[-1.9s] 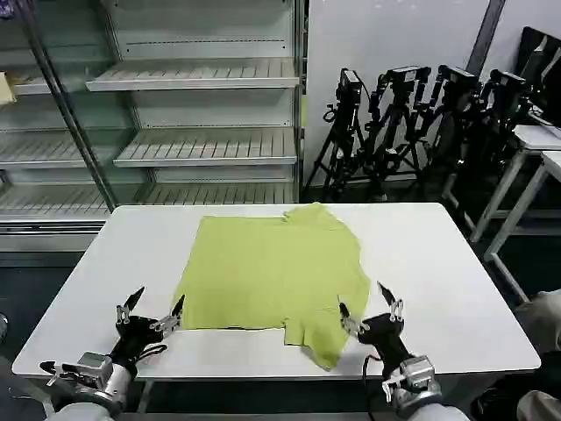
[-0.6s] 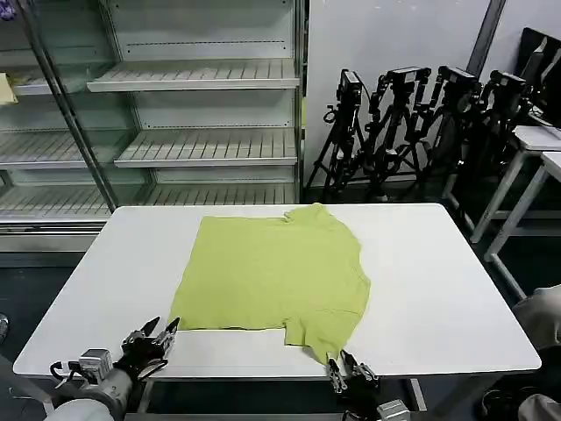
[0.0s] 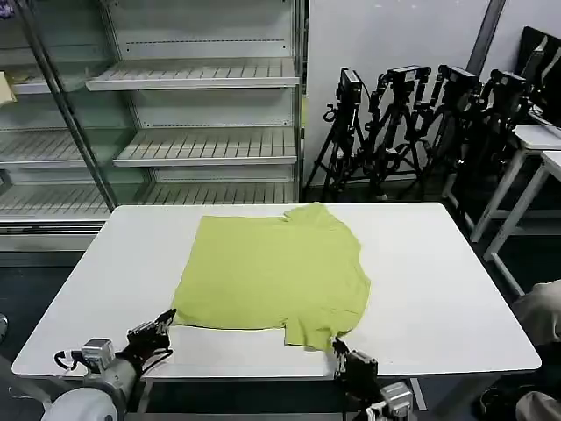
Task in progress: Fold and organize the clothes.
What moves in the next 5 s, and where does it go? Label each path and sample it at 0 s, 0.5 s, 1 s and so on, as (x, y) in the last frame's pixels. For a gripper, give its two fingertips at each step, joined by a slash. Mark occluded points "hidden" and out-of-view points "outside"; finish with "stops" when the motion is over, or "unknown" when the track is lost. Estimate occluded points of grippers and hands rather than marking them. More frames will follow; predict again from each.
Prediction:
lime green T-shirt: (277, 276) (278, 269) (275, 259) (273, 252) (273, 252) (273, 252) (273, 252) (274, 253) (278, 261) (278, 287) (276, 297)
robot's left gripper: (173, 305)/(173, 305) (175, 283)/(176, 283) (176, 271)/(177, 271) (181, 263)/(182, 263) (169, 259)/(197, 261) (167, 263)/(195, 266) (183, 279)/(184, 279) (188, 282)/(189, 282) (190, 294)/(190, 294) (180, 320)/(181, 320) (155, 337)/(188, 343)
robot's right gripper: (332, 325)/(332, 325) (331, 288)/(331, 288) (333, 258)/(333, 258) (339, 248)/(339, 248) (326, 252)/(354, 244) (336, 265)/(364, 258) (356, 281)/(356, 281) (356, 287)/(356, 287) (364, 298)/(364, 298) (371, 323)/(371, 323) (357, 342)/(390, 331)

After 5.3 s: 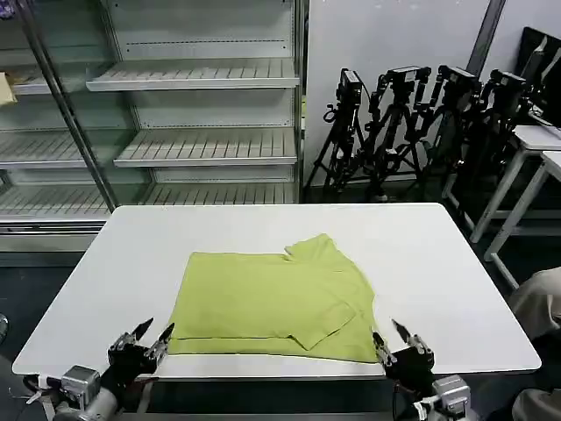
lime green T-shirt: (275, 303) (275, 303) (275, 303) (275, 303) (275, 303) (273, 300) (271, 299) (271, 301) (271, 305) (269, 312) (269, 314)
robot's left gripper: (145, 317)/(180, 324) (160, 279)/(192, 287) (171, 253)/(198, 260) (177, 245)/(202, 251) (191, 247)/(191, 247) (193, 251)/(194, 252) (192, 249)/(193, 249) (190, 249)/(191, 249) (190, 265)/(190, 265) (187, 274)/(187, 274) (189, 284)/(190, 284)
robot's right gripper: (367, 323)/(401, 312) (342, 265)/(373, 258) (320, 236)/(347, 231) (321, 230)/(346, 227) (333, 232)/(333, 232) (330, 234)/(330, 234) (330, 229)/(330, 229) (334, 232)/(334, 232) (347, 244)/(347, 244) (350, 263)/(350, 263) (353, 273)/(353, 273)

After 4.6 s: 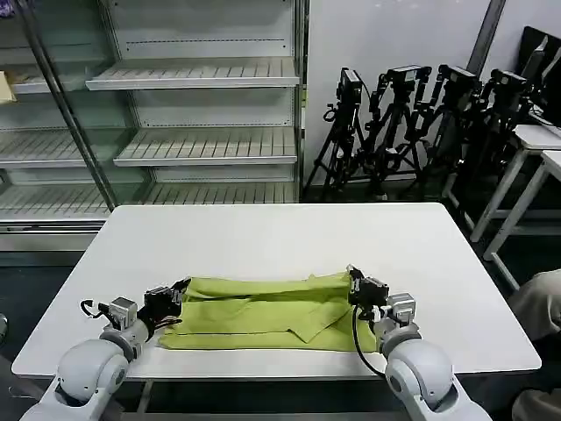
lime green T-shirt: (269, 313) (269, 315) (271, 316) (271, 316) (271, 316) (272, 316) (255, 313) (224, 309) (218, 306) (231, 303) (239, 306)
robot's left gripper: (188, 276)/(189, 277) (188, 283)/(189, 284) (173, 284)/(201, 294) (169, 282)/(198, 290) (171, 298)/(187, 297) (188, 304)/(188, 304) (188, 301)/(188, 301) (144, 290)/(145, 290) (119, 261)/(119, 262) (195, 265)/(195, 265) (247, 280)/(247, 280)
robot's right gripper: (350, 266)/(350, 266) (354, 272)/(354, 272) (339, 281)/(370, 275) (348, 286)/(379, 279) (360, 292)/(392, 287) (362, 296)/(394, 290) (361, 297)/(393, 291) (359, 297)/(391, 291) (359, 297)/(391, 291) (366, 295)/(399, 289) (369, 290)/(403, 284)

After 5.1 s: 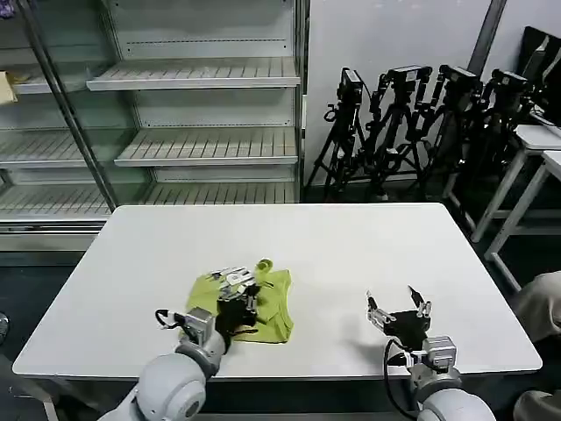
lime green T-shirt: (241, 307) (243, 308) (245, 308) (245, 308) (245, 308) (250, 308) (191, 302) (116, 294) (157, 303) (204, 298) (230, 284)
robot's left gripper: (256, 281)/(256, 281) (263, 280)/(293, 290) (258, 261)/(289, 270) (194, 276)/(226, 278) (206, 294)/(209, 293) (215, 298)/(215, 298) (210, 296)/(210, 296) (102, 275)/(102, 275) (107, 270)/(107, 270) (234, 281)/(234, 281) (256, 259)/(256, 259)
robot's right gripper: (371, 289)/(404, 284) (371, 288)/(405, 282) (369, 285)/(402, 279) (365, 284)/(399, 278) (368, 286)/(401, 280) (368, 287)/(402, 281) (365, 287)/(399, 281) (358, 285)/(392, 279) (362, 289)/(395, 283) (370, 286)/(404, 280) (375, 279)/(409, 274)

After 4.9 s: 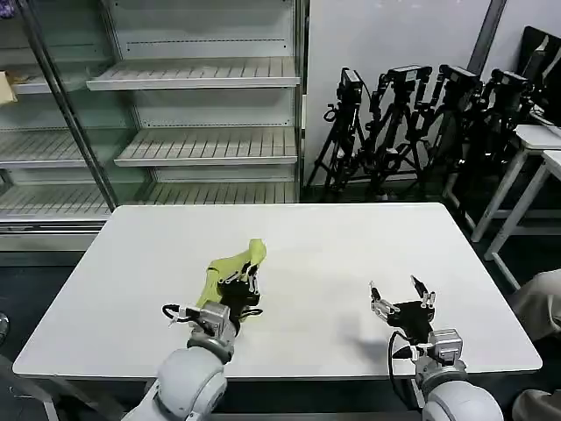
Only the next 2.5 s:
lime green T-shirt: (228, 284) (240, 282) (254, 291) stops
robot's left gripper: (252, 260)/(253, 260) (251, 250)/(282, 251) (251, 228)/(282, 225) (180, 227)/(213, 229) (141, 248)/(175, 252) (138, 250)/(174, 257)
robot's right gripper: (373, 281)/(407, 275) (387, 265)/(422, 260) (382, 247)/(416, 240) (358, 234)/(390, 227) (349, 230)/(380, 223) (349, 230)/(380, 221)

